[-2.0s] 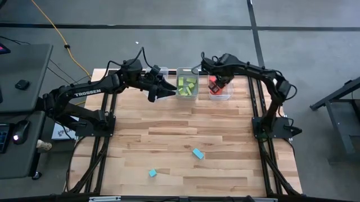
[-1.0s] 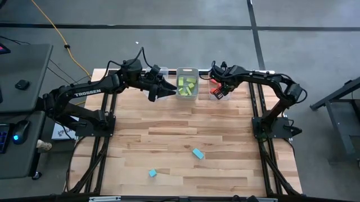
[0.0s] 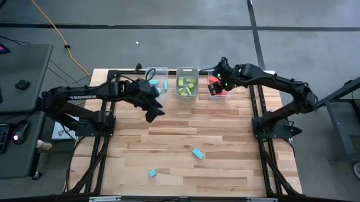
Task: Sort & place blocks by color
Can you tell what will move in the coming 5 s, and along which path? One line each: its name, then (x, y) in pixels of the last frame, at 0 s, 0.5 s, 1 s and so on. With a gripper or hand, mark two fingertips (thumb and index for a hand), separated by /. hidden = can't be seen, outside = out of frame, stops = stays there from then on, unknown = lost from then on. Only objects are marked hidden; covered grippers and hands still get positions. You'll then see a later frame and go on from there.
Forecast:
small cyan cube: (152, 173) (152, 173) (152, 173) (152, 173) (152, 173) (152, 173) (152, 173) (152, 173) (152, 172) (153, 171) (163, 153)
robot's left gripper: (163, 107)/(165, 113) (155, 122)/(157, 129) (151, 140)/(154, 147) (148, 158)/(151, 165) (147, 166)/(150, 173) (148, 168)/(152, 176) (149, 168)/(152, 176) (150, 168)/(153, 175) (151, 168)/(154, 175) (153, 171)/(153, 174) (162, 158)/(163, 161)
robot's right gripper: (216, 88)/(223, 85) (213, 94)/(221, 91) (214, 92)/(221, 89) (213, 91)/(220, 87) (213, 91)/(220, 87) (213, 91)/(220, 88) (213, 92)/(220, 88) (213, 92)/(220, 88) (212, 92)/(220, 88) (212, 92)/(219, 88) (211, 95)/(218, 91)

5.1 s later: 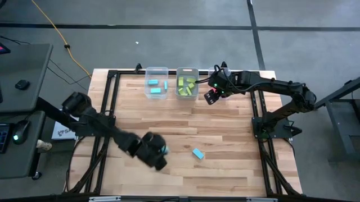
small cyan cube: (165, 150) (169, 105) hidden (161, 84) (161, 84) (161, 84) hidden (161, 85) stops
robot's left gripper: (165, 151)/(166, 154) (170, 107)/(172, 109) (162, 83)/(164, 85) (159, 84)/(161, 86) (158, 86)/(159, 88) (159, 85)/(161, 87) (158, 83)/(162, 87) (156, 81)/(160, 85) (156, 94)/(160, 98) (154, 108)/(158, 113) (154, 113)/(158, 118)
robot's right gripper: (211, 95)/(217, 91) (210, 95)/(217, 91) (210, 95)/(217, 91) (208, 93)/(215, 90) (208, 92)/(215, 90) (206, 92)/(214, 89) (205, 97)/(212, 95) (198, 114)/(204, 111) (196, 138)/(201, 132) (195, 150)/(200, 144) (196, 155)/(202, 149)

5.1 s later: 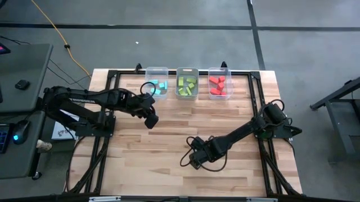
robot's left gripper: (154, 112)/(158, 117) (154, 112)/(158, 117) (154, 112)/(158, 117) (154, 112)/(158, 117) (154, 112)/(157, 117) (154, 109)/(158, 113) (162, 102)/(165, 104) (162, 95)/(165, 97) (164, 96)/(168, 98) stops
robot's right gripper: (196, 156)/(202, 149) (197, 156)/(202, 150) (198, 158)/(203, 152) (199, 155)/(201, 152) (193, 152)/(195, 149) (183, 136)/(185, 132) (177, 116)/(179, 113) (172, 104)/(173, 100) (168, 102)/(170, 99) stops

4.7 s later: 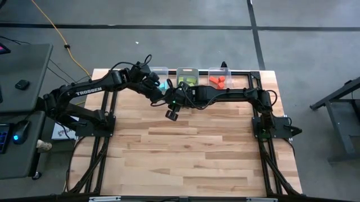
long cyan block: (165, 93) (165, 92) hidden hidden hidden (160, 80) stops
robot's left gripper: (166, 98)/(166, 98) (166, 96)/(166, 96) (161, 83)/(161, 83) (156, 77)/(156, 78) (159, 79)/(159, 79) (158, 77)/(161, 79) (156, 69)/(159, 71) (153, 77)/(155, 81) (137, 92)/(137, 97) (134, 99)/(134, 104) (141, 105)/(141, 109)
robot's right gripper: (168, 102)/(170, 98) (168, 100)/(170, 96) (167, 95)/(172, 88) (164, 91)/(170, 84) (166, 91)/(171, 84) (168, 93)/(173, 86) (173, 95)/(178, 87) (186, 91)/(191, 83) (192, 91)/(197, 83) (206, 96)/(210, 89) (212, 104)/(216, 99)

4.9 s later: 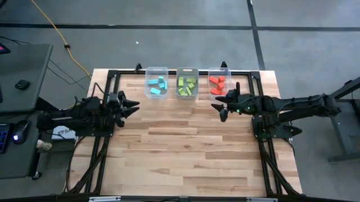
human hand: outside outside outside outside outside outside outside (2, 153)/(10, 147) (9, 137)/(16, 128) (9, 136)/(16, 127) (9, 134)/(16, 126)
robot's left gripper: (140, 104)/(140, 108) (143, 108)/(143, 112) stops
robot's right gripper: (211, 104)/(214, 98) (218, 105)/(222, 99) (224, 106)/(227, 101) stops

